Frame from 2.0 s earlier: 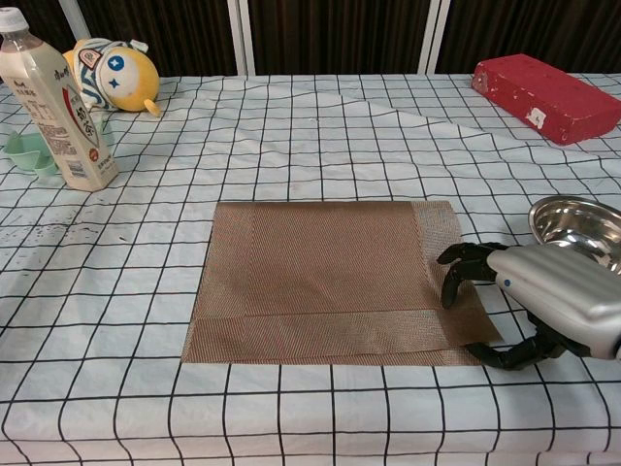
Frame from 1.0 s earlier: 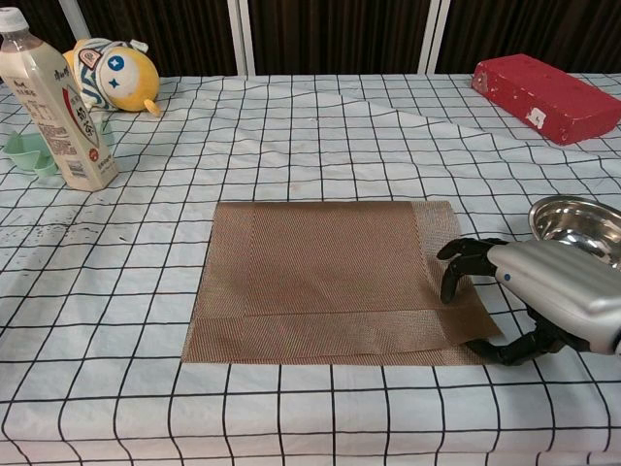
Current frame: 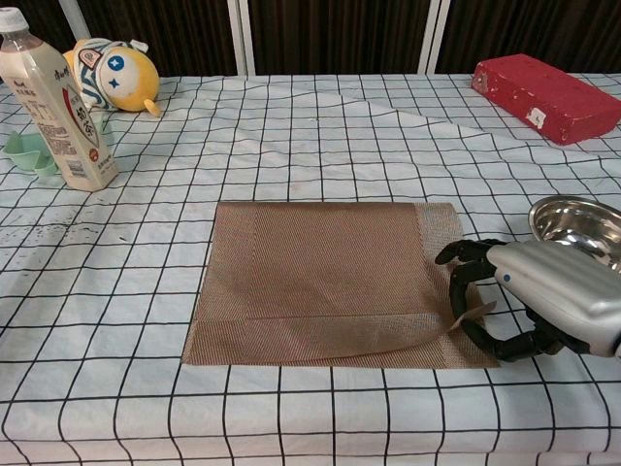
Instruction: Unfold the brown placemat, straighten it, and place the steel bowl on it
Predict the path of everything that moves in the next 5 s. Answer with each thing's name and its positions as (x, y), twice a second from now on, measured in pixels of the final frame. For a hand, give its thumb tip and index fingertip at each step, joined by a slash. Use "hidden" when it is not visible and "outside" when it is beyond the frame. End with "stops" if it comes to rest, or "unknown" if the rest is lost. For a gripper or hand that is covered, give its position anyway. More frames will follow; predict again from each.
brown placemat: (337, 284) (337, 285) (337, 284) (332, 252) (332, 228) (334, 233) (337, 249) stops
right robot hand: (464, 323)/(460, 317) (454, 304)/(449, 296) (428, 228)/(423, 211) (405, 128)/(403, 110) (397, 84)/(400, 64) (387, 96)/(395, 44) (378, 119)/(384, 33) (391, 173)/(376, 81) (429, 277)/(380, 184) (476, 341)/(416, 250) (478, 359)/(420, 269)

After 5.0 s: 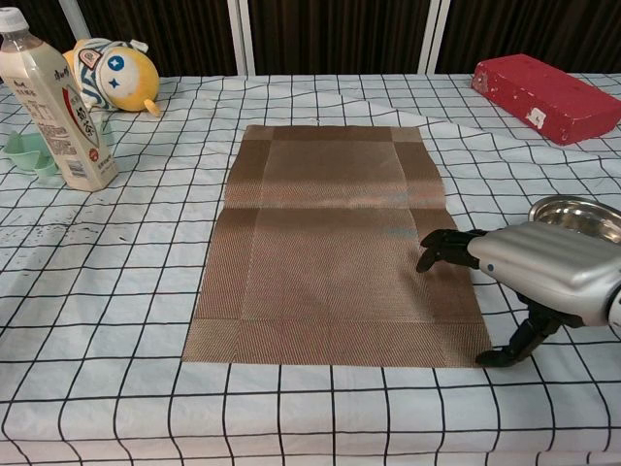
brown placemat: (337, 249) (337, 249) (337, 249) (336, 248) (333, 244) (330, 242) (329, 242) (328, 243) (324, 251) (331, 258) (358, 253)
right robot hand: (478, 359)/(420, 269) (476, 362)/(422, 281) (482, 371)/(423, 279) (476, 372)/(418, 279) (464, 357)/(411, 274) (451, 338)/(418, 288) (439, 333)/(433, 319) (434, 334)/(433, 326) (422, 350)/(421, 342) (434, 340)/(434, 333) (504, 276)/(503, 268)

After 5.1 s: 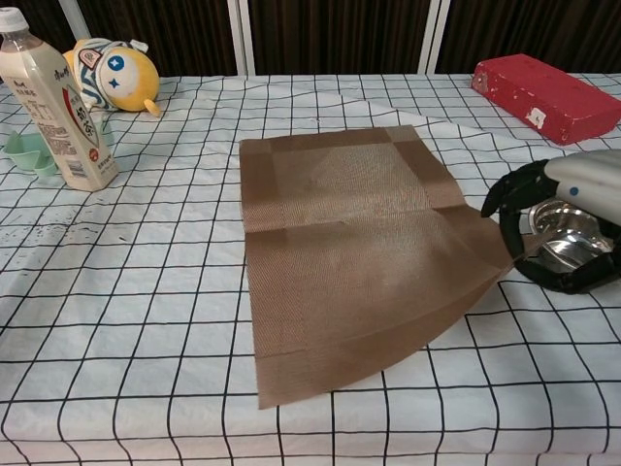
brown placemat: (363, 252) (405, 243) (420, 227) (431, 212) (432, 211) (430, 213) stops
left robot hand: outside outside outside outside outside outside outside outside (144, 157)/(204, 57) (183, 157)/(241, 74) (196, 161)/(248, 88)
right robot hand: (518, 263)/(517, 255) (564, 205)/(561, 196) (576, 163)/(573, 153) (576, 133)/(573, 124) (598, 145)/(556, 82) outside outside outside outside outside outside

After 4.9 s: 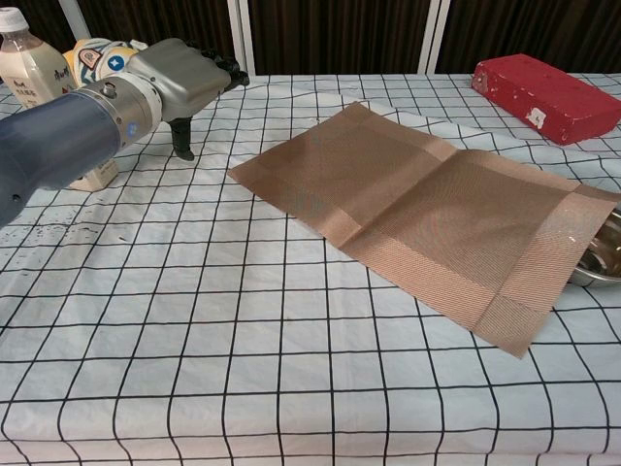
brown placemat: (429, 216) (429, 216) (429, 216) (430, 216) (433, 217) (428, 217) (421, 217) (399, 221) (332, 231) (312, 240) (312, 245)
left robot hand: (191, 157)/(245, 83) (213, 175)/(259, 108) (231, 184)/(279, 121) (235, 184)/(280, 133) (248, 175)/(266, 161) (240, 168)/(250, 156) (232, 163)/(244, 151) (205, 168)/(219, 155) (125, 184)/(141, 171) (105, 238)/(125, 222) (102, 279)/(124, 263)

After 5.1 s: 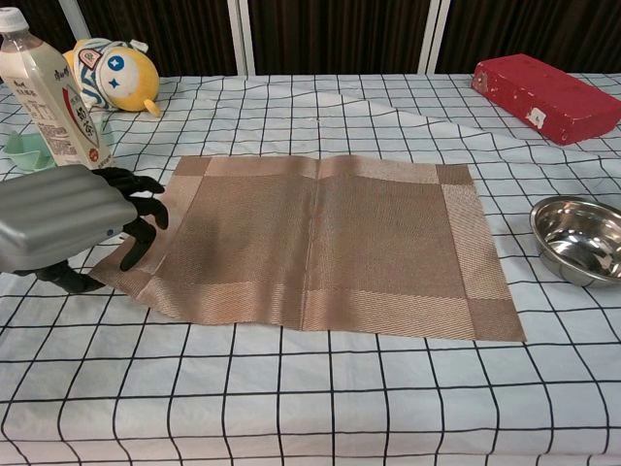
brown placemat: (312, 246) (310, 255) (297, 260) stops
steel bowl: (584, 240) (584, 240) (584, 240) (584, 240) (584, 240) (584, 240) (584, 240) (579, 234) (540, 210) (432, 206) (361, 215)
left robot hand: (102, 284)/(124, 268) (95, 309)/(116, 293) (72, 327)/(89, 306) (41, 325)/(130, 225) outside outside outside outside outside outside outside
right robot hand: outside outside outside outside outside (619, 287)/(607, 203) (610, 292)/(587, 237) (581, 274)/(578, 257) (544, 253)/(547, 240) (438, 249)/(440, 237) (364, 254)/(364, 242)

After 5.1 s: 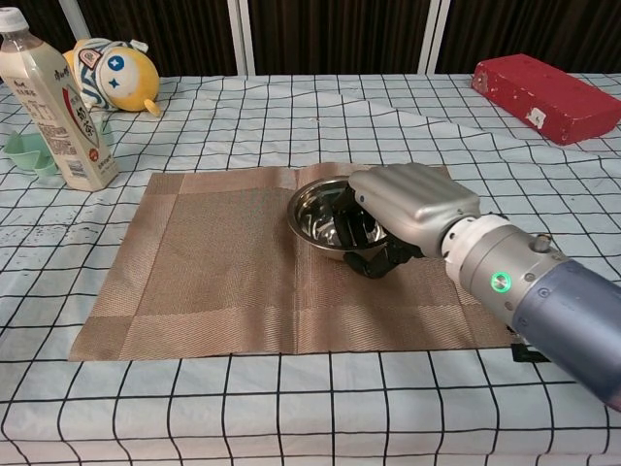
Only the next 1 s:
right robot hand: (347, 256)/(347, 244) (357, 281)/(330, 207) (484, 252)/(443, 151)

